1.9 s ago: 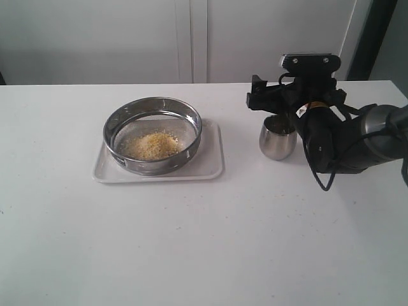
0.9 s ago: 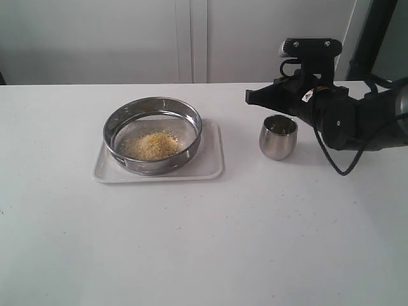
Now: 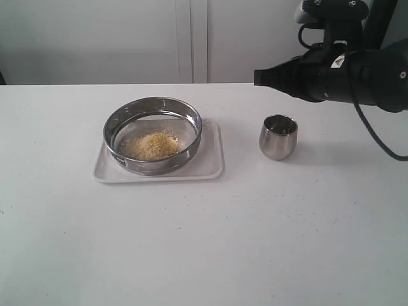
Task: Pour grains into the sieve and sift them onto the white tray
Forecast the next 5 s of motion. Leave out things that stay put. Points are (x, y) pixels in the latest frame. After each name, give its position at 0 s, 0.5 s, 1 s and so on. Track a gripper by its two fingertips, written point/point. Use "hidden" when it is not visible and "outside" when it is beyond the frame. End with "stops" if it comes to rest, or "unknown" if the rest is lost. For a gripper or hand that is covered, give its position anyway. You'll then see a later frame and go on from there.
robot's right gripper: (282, 78)/(282, 78) (283, 84)/(283, 84) (294, 92)/(294, 92) (331, 84)/(331, 84) (361, 48)/(361, 48) (376, 60)/(376, 60) (396, 93)/(396, 93) (407, 146)/(407, 146) stops

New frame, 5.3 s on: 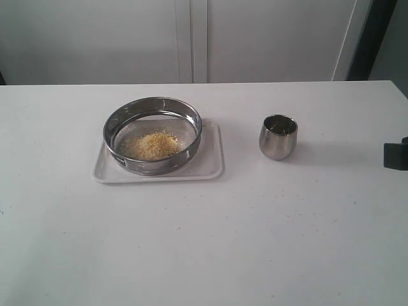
robot's left gripper: outside outside outside outside outside outside outside outside (11, 141)/(14, 141) (89, 110)/(91, 110) (104, 117)/(119, 115)

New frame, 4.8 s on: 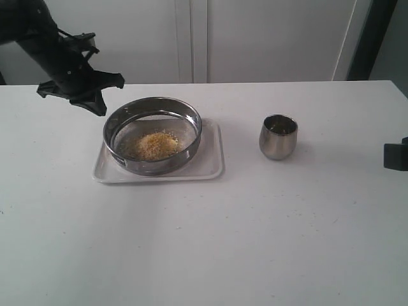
robot's left gripper: (104, 111)/(106, 110) (98, 123)/(119, 121) (101, 136)/(120, 134) (108, 136)/(119, 134) (112, 136)/(117, 135) (109, 130)/(114, 129) (108, 132)/(113, 131) (107, 133)/(112, 132) (106, 136)/(111, 135) (110, 146)/(115, 144) (101, 143)/(106, 141)

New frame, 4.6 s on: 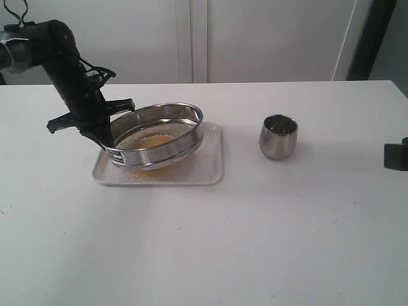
round metal sieve: (153, 136) (152, 138) (151, 140) (150, 142) (149, 135) (147, 129) (159, 127) (175, 125) (165, 112) (172, 127) (152, 116)
yellow grains: (153, 150) (152, 150) (151, 150) (150, 150) (148, 148) (147, 146) (152, 145) (158, 144) (153, 139) (156, 147) (151, 146)
robot's left gripper: (109, 146)/(114, 144) (103, 144)/(108, 142) (89, 143)/(95, 142) (106, 139)/(111, 138) (122, 134)/(127, 133) (113, 130)/(118, 130) (115, 129)/(120, 129) (110, 116)/(115, 114) (123, 114)/(128, 113) (107, 120)/(112, 119) (119, 128)/(125, 127)

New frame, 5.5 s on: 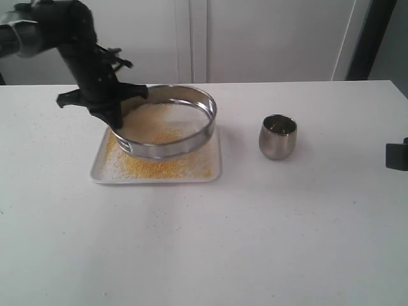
round metal sieve: (164, 122) (156, 116) (155, 117) (146, 111) (137, 102) (144, 109) (155, 118) (162, 130) (170, 143) (168, 128) (165, 126)
robot's left gripper: (115, 123)/(120, 122) (95, 112)/(100, 110) (114, 126)/(120, 126) (104, 117)/(110, 117) (94, 100)/(100, 99) (102, 96)/(108, 96) (103, 96)/(108, 96) (111, 124)/(116, 123) (123, 136)/(128, 136) (99, 116)/(105, 115) (117, 123)/(122, 122)

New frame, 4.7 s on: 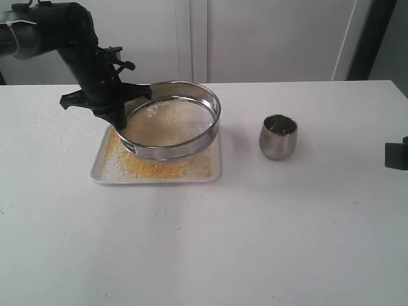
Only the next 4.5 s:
round metal sieve: (168, 122) (162, 128) (159, 133) (159, 135) (156, 132) (154, 125) (148, 136) (151, 157) (169, 186) (187, 215)
robot's left gripper: (119, 124)/(124, 123) (101, 130)/(106, 129) (115, 129)/(121, 128) (114, 131)/(119, 130) (107, 127)/(113, 126) (104, 119)/(110, 119) (96, 123)/(102, 123) (90, 145)/(96, 145) (84, 179)/(91, 179) (137, 183)/(143, 184)

